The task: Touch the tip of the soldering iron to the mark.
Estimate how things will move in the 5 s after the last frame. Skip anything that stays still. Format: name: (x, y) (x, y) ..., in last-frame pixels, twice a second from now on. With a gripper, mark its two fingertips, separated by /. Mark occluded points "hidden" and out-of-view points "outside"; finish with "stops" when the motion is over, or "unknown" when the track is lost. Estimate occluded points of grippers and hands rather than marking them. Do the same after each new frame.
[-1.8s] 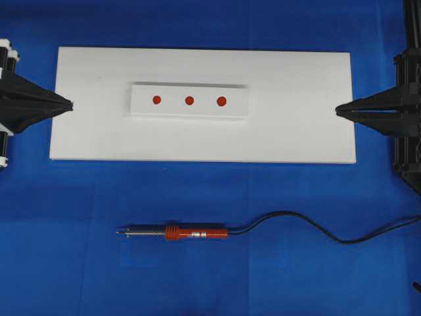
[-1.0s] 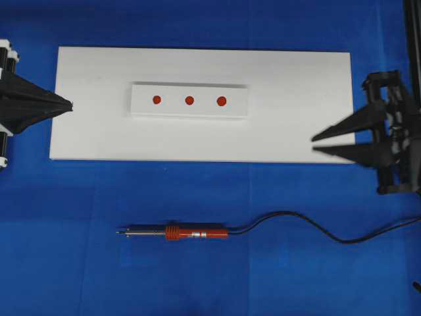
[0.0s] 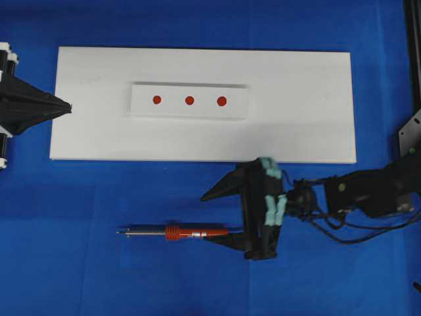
red-handled soldering iron: (175, 232) (175, 232) (175, 233) (177, 233) (186, 227) (192, 218) (195, 167) (201, 97) (210, 65) (224, 69) (231, 71)
robot's left gripper: (68, 104)/(68, 108) (63, 104)/(62, 108) stops
robot's right gripper: (209, 239)/(209, 196) (189, 252)/(193, 212) (191, 238)/(191, 233) (192, 240)/(192, 235) (207, 233)/(207, 227) (215, 228)/(214, 221) (214, 175)/(214, 168) (220, 95)/(221, 88) (224, 73)/(225, 66) (246, 76)/(247, 70) (248, 79)/(249, 73)

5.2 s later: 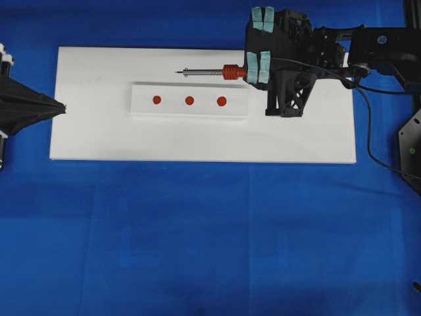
red-handled soldering iron: (230, 72) (229, 71) (223, 82) (206, 96) (204, 99) (204, 99) (204, 99) (208, 90) (212, 80) (216, 76) (230, 76)
robot's right gripper: (248, 80)/(249, 74) (247, 79)/(248, 73) (241, 89)/(242, 83) (224, 101)/(224, 96) (223, 104)/(223, 98) (223, 104)/(224, 98) (223, 103)/(223, 98) (223, 104)/(224, 98) (228, 87)/(228, 81) (232, 82)/(233, 76) (255, 80)/(256, 74)

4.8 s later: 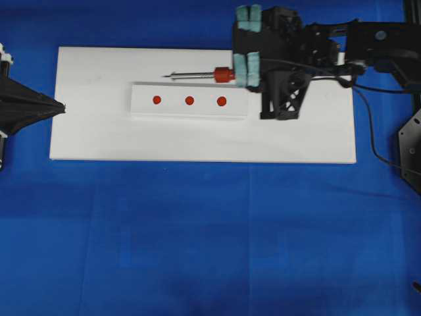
red-handled soldering iron: (222, 75) (244, 76) (257, 77) (256, 77) (253, 80) (247, 88) (242, 95) (239, 98) (239, 98) (239, 98) (243, 86)
robot's right gripper: (241, 81)/(242, 75) (275, 84)/(276, 78) (276, 84)/(277, 78) (276, 84)/(277, 78) (270, 89)/(271, 83) (260, 101)/(261, 95) (259, 104)/(259, 99) (259, 104)/(259, 99) (259, 104)/(260, 99) (259, 104)/(259, 99) (261, 95)/(261, 89)

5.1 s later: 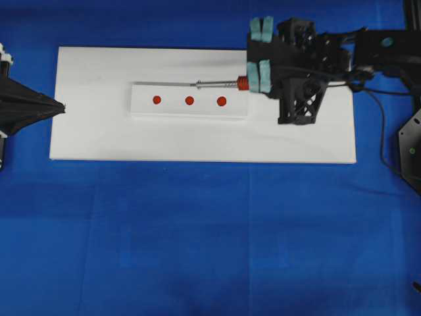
red-handled soldering iron: (244, 83) (249, 77) (267, 79) (285, 82) (285, 82) (285, 82) (281, 90) (277, 95) (273, 99) stops
robot's right gripper: (263, 89)/(264, 84) (268, 80)/(269, 74) (287, 86)/(287, 80) (305, 90)/(306, 84) (305, 90)/(306, 84) (305, 90)/(306, 84) (299, 97)/(300, 91) (292, 109)/(292, 103) stops

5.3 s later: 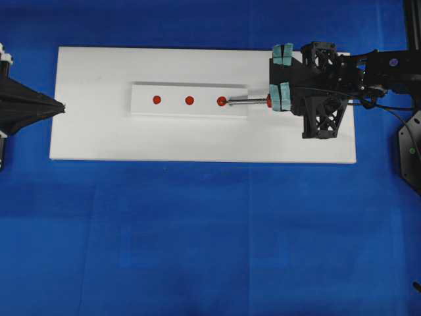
red-handled soldering iron: (272, 101) (278, 85) (283, 73) (283, 103) (274, 157) (245, 185) (207, 196) (185, 203) (179, 214) (176, 219) (177, 220)
robot's right gripper: (291, 107)/(292, 102) (294, 93)/(295, 88) (302, 81)/(303, 75) (302, 103)/(304, 97) (307, 183)/(307, 176) (289, 201)/(290, 194) (223, 197)/(224, 191) (207, 202)/(208, 196) (196, 220)/(197, 215) (192, 225)/(193, 220) (192, 226)/(193, 219)

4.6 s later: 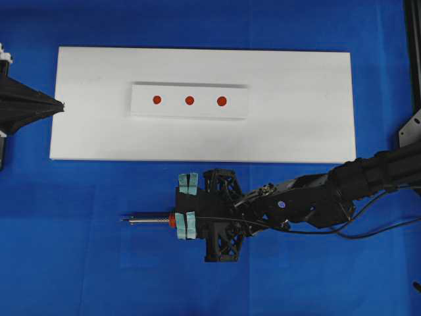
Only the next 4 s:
robot's right gripper: (192, 225)/(193, 220) (192, 232)/(194, 213) (192, 237)/(199, 194) (201, 231)/(208, 182) (200, 144)/(212, 99) (221, 111)/(235, 67) (304, 105)/(317, 56) (347, 121)/(355, 75) (348, 126)/(355, 80)

